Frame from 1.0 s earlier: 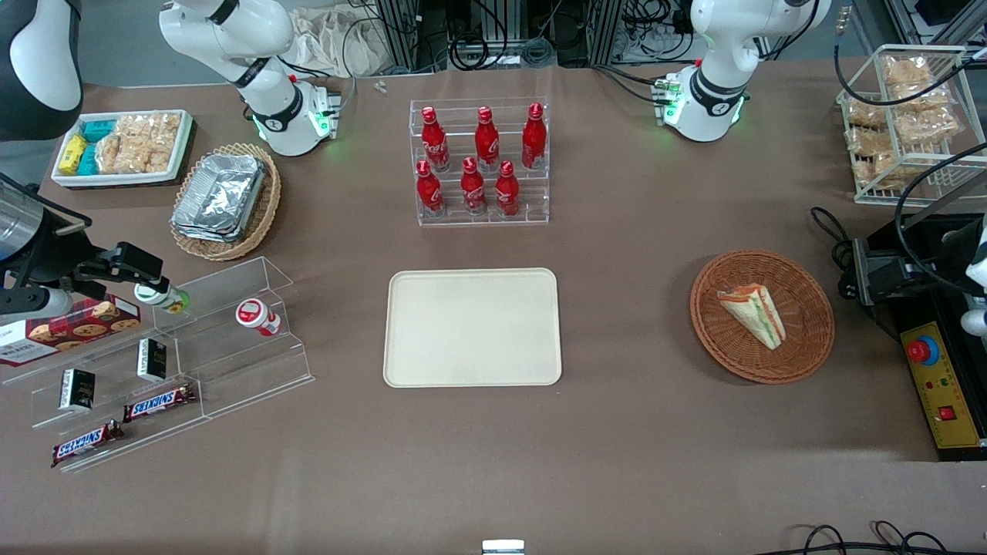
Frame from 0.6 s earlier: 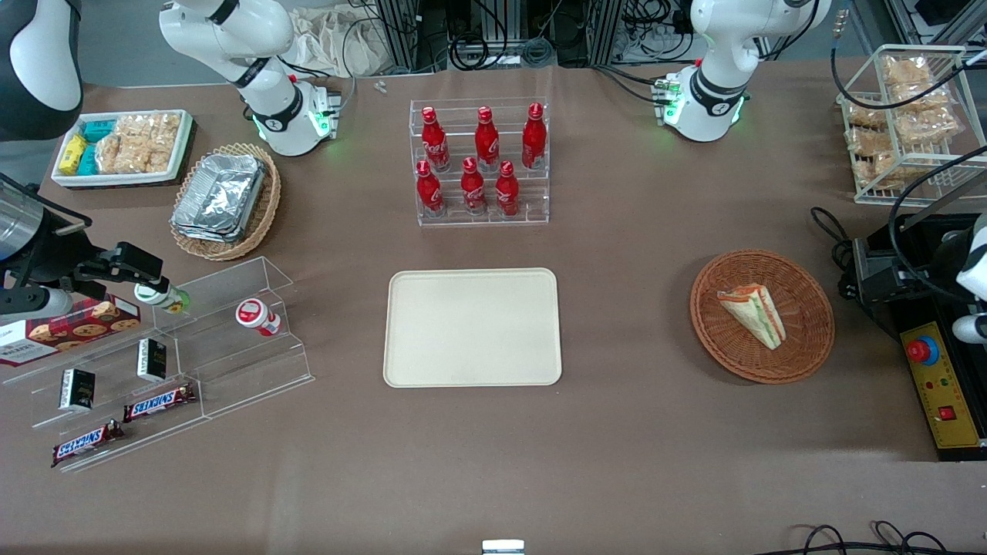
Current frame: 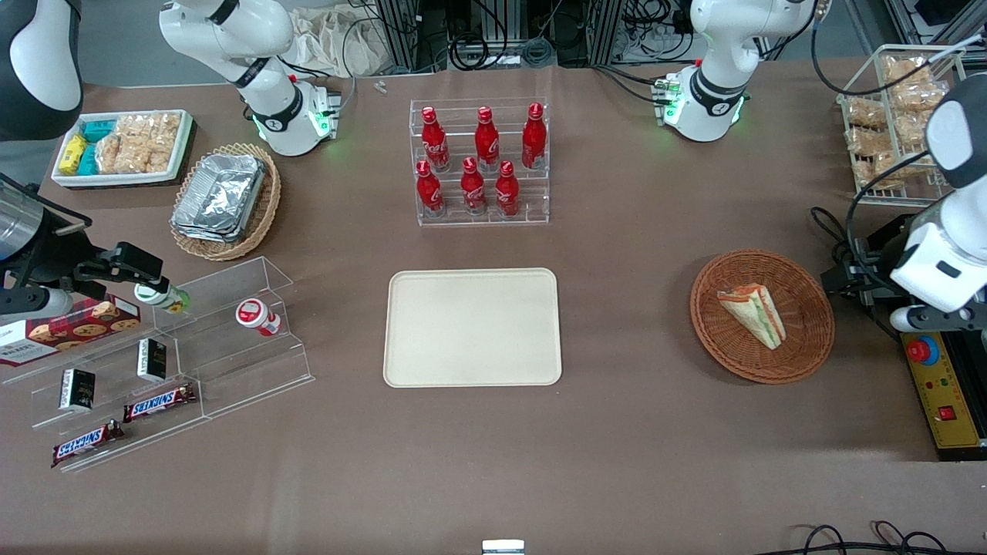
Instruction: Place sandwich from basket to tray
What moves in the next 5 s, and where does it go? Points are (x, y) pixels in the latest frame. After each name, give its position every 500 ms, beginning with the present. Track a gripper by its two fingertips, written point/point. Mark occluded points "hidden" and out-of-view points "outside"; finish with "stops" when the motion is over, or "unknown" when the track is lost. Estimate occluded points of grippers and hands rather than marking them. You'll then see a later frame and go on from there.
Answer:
wrapped triangular sandwich: (754, 315) (754, 315) (754, 315) (754, 315) (754, 315) (754, 315) (773, 299) (803, 271) (790, 264) (677, 275) (580, 302)
gripper: (827, 295)/(887, 292) (793, 290)/(843, 278) (767, 296)/(809, 279) (739, 312)/(774, 291) (738, 318)/(771, 296) (746, 314)/(767, 300) (765, 303)/(771, 299) (817, 261)/(825, 256) (791, 254)/(799, 252) (674, 246)/(682, 247) (579, 278)/(586, 279)

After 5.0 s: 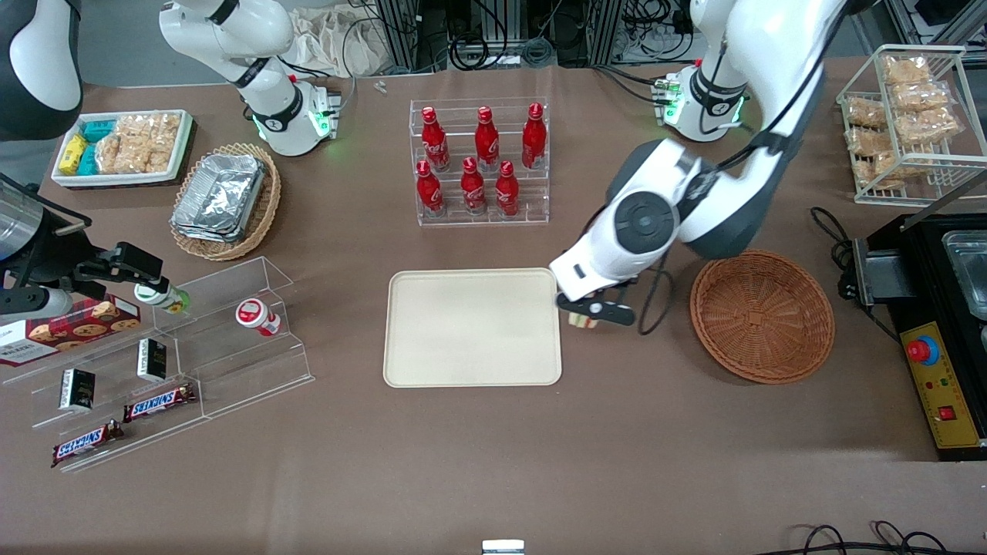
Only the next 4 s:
wrapped triangular sandwich: (583, 301) (545, 314) (537, 321) stops
gripper: (584, 276)/(591, 278) (542, 294)/(549, 295) (533, 310)/(540, 311) (527, 311)/(556, 314) (589, 299)/(638, 305) (701, 273)/(759, 283) (776, 253)/(839, 255) (802, 257)/(865, 256) (822, 271)/(885, 266)

